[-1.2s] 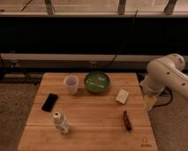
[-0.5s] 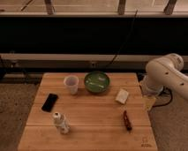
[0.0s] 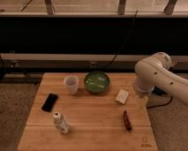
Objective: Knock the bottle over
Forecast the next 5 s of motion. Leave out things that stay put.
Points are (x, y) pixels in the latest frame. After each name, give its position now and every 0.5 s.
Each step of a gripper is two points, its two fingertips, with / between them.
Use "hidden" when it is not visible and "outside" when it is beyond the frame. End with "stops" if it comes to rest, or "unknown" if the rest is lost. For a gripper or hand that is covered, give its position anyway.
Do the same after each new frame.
robot's right gripper: (139, 109)/(131, 88) (129, 110)/(121, 89) (122, 111)/(112, 90) (115, 114)/(104, 93) (109, 118)/(96, 98) (105, 120)/(91, 101) (100, 119)/(90, 106) (96, 121)/(88, 111) (94, 123)/(87, 115) (92, 124)/(87, 119) (89, 125)/(85, 122)

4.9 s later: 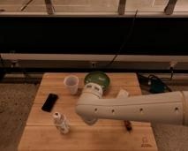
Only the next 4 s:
white plastic bottle: (61, 123) (61, 123) (61, 123) (61, 123) (61, 123) (61, 123) (59, 123) (48, 123) (33, 124)
robot's right gripper: (89, 125)/(86, 121) (85, 126)/(81, 122) (80, 125)/(76, 122) (79, 125)/(75, 121) (80, 123)/(77, 120) (77, 125)/(73, 122) (70, 125)/(66, 123) (62, 125)/(58, 122) (53, 126)/(49, 124)

